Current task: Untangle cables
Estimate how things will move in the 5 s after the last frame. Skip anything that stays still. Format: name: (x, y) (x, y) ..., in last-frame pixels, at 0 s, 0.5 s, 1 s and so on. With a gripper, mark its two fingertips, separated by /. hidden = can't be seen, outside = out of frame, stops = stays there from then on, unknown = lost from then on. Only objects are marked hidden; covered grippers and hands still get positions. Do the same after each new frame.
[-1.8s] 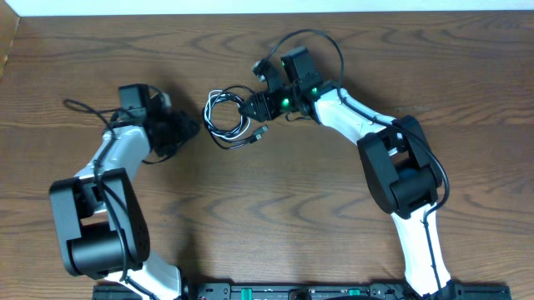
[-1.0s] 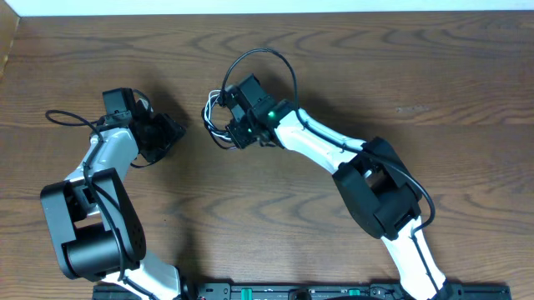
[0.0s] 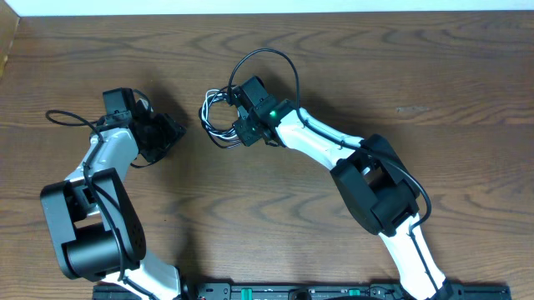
black cable: (227, 118) (228, 119) (230, 121) (234, 126) (241, 136) (243, 137) (249, 138) (254, 139) stops
white cable: (223, 115) (224, 117) (225, 119) (229, 125) (237, 134) (240, 134) (246, 134) (251, 134) stops
robot's left gripper: (172, 142)/(184, 130) (172, 142)/(184, 130) (178, 138)/(190, 126) (190, 135)/(205, 125) (195, 133)/(212, 122) (206, 132)/(224, 124) (207, 131)/(220, 124) (206, 134)/(219, 127) (184, 137)/(198, 127) (179, 137)/(193, 127) (178, 137)/(191, 127)
robot's right gripper: (244, 126)/(244, 126) (244, 120)/(244, 120) (242, 125)/(242, 125) (249, 146)/(249, 146) (256, 152)/(256, 152) (270, 151)/(270, 151) (286, 148)/(287, 148) (290, 145)/(290, 145) (278, 133)/(281, 131) (249, 128)/(254, 125) (238, 134)/(245, 130)

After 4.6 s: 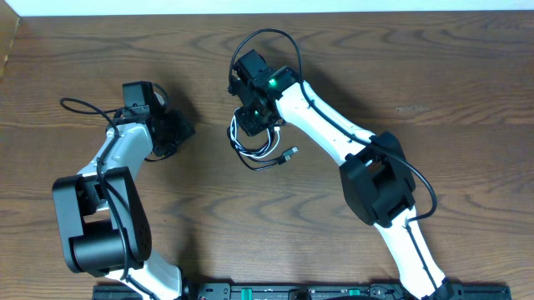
black cable: (256, 140) (256, 140) (255, 139) (251, 137) (248, 137) stops
robot's left gripper: (179, 137)/(193, 127) (178, 137)/(191, 127) (181, 137)/(194, 126) (182, 137)/(195, 126) (189, 130)/(201, 121) (181, 136)/(193, 125) stops
robot's right gripper: (244, 128)/(250, 125) (236, 133)/(243, 129) (229, 127)/(234, 124) (228, 130)/(230, 129) (227, 120)/(227, 120) (218, 130)/(227, 128) (215, 137)/(220, 134) (222, 133)/(227, 131) (217, 141)/(224, 137) stops

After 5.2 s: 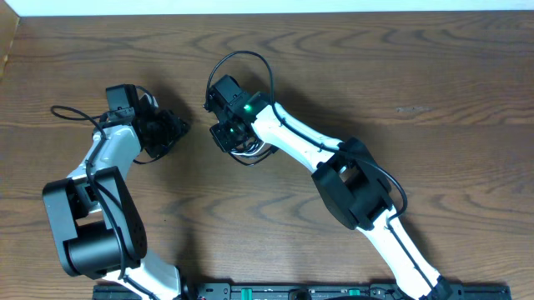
black cable: (247, 136) (245, 133) (243, 131) (240, 128) (234, 131) (228, 134) stops
white cable: (244, 134) (239, 132) (234, 129) (229, 127) (225, 130) (220, 132) (216, 135) stops
robot's left gripper: (178, 137)/(189, 126) (182, 132)/(193, 122) (198, 119)/(208, 111) (201, 117)/(212, 109) (205, 115)/(209, 111) (206, 113)/(207, 112) (198, 119)/(199, 118) (187, 127)/(188, 126) stops
robot's right gripper: (220, 142)/(224, 141) (220, 139)/(220, 139) (226, 121)/(226, 121) (218, 133)/(218, 133) (214, 136)/(214, 136) (219, 130)/(223, 126) (240, 129)/(246, 127) (248, 146)/(255, 142) (234, 172)/(242, 166) (236, 170)/(244, 165) (236, 153)/(251, 145)

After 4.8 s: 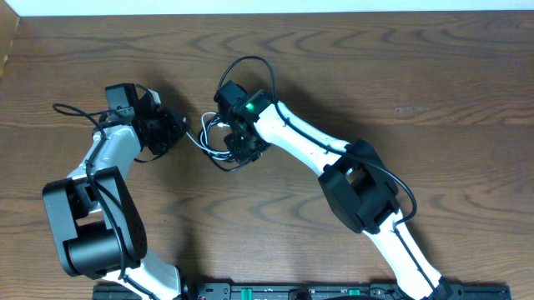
black cable: (227, 142) (224, 131) (224, 127) (224, 126) (225, 126) (225, 126) (225, 125) (223, 127) (227, 137) (228, 141) (231, 141)
white cable: (214, 137) (211, 129) (214, 126) (214, 127) (214, 126) (214, 126) (214, 125) (214, 127) (219, 135) (220, 138) (224, 136)
robot's left gripper: (186, 127)/(187, 126) (186, 127)/(188, 126) (183, 131)/(191, 123) (182, 131)/(192, 122) (182, 131)/(192, 122) (182, 132)/(192, 122) (182, 131)/(192, 122) (182, 131)/(192, 122) (182, 131)/(192, 122) (177, 135)/(189, 124) (171, 137)/(183, 124)
robot's right gripper: (237, 157)/(250, 151) (235, 145)/(252, 136) (235, 142)/(253, 132) (223, 142)/(234, 131) (232, 140)/(235, 125) (240, 136)/(235, 120) (240, 136)/(234, 120) (234, 145)/(226, 128) (231, 158)/(228, 151) (230, 162)/(228, 155) (225, 155)/(225, 155)

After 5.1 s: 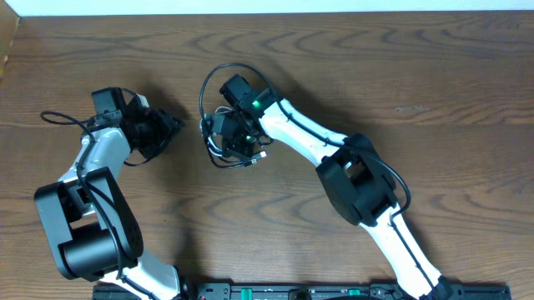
black cable: (231, 141) (245, 122) (234, 117) (228, 131) (229, 131) (234, 133) (234, 133) (234, 133) (238, 132) (244, 123) (251, 101)
white cable: (225, 136) (239, 112) (226, 107) (217, 122) (219, 120) (224, 122) (224, 121) (224, 120) (227, 119) (234, 112) (247, 92)
robot's left gripper: (172, 135)/(184, 122) (185, 123)/(195, 113) (202, 115)/(209, 110) (200, 115)/(209, 110) (175, 132)/(186, 120) (174, 133)/(185, 120) (174, 133)/(185, 120) (174, 133)/(185, 120) (174, 133)/(185, 120) (176, 133)/(186, 121) (205, 113)/(210, 112)
robot's right gripper: (226, 153)/(226, 153) (233, 118)/(233, 118) (223, 105)/(223, 105) (219, 100)/(219, 100) (229, 127)/(235, 124) (223, 137)/(235, 130) (235, 130)/(249, 124) (245, 124)/(257, 119) (249, 121)/(258, 117) (257, 116)/(257, 116) (263, 93)/(263, 93)

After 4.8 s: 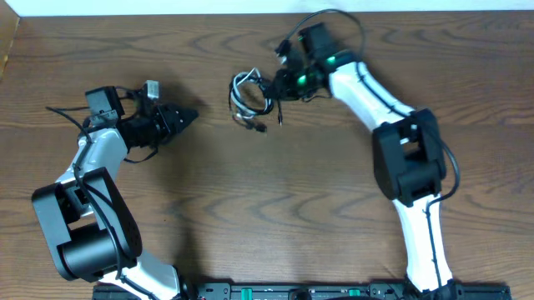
black cable: (253, 101) (249, 102) (246, 101) (245, 101) (240, 102) (228, 108) (235, 112) stops
white cable: (248, 92) (245, 91) (243, 90) (243, 89) (238, 90) (226, 98) (231, 106) stops
robot's left gripper: (190, 119)/(197, 113) (225, 112)/(228, 115) (233, 114)/(235, 117) (246, 119)/(247, 119) (230, 115)/(232, 115) (200, 126)/(205, 124) (191, 131)/(208, 121) (196, 120)/(208, 114) (216, 117)/(229, 115) (207, 118)/(222, 114) (220, 116)/(221, 116)
robot's right gripper: (265, 94)/(265, 94) (258, 95)/(258, 95) (257, 95)/(257, 95) (255, 94)/(255, 94) (253, 95)/(253, 95) (249, 98)/(249, 98) (249, 98)/(249, 98) (249, 98)/(249, 98) (245, 101)/(245, 101) (244, 102)/(244, 102) (240, 106)/(240, 106)

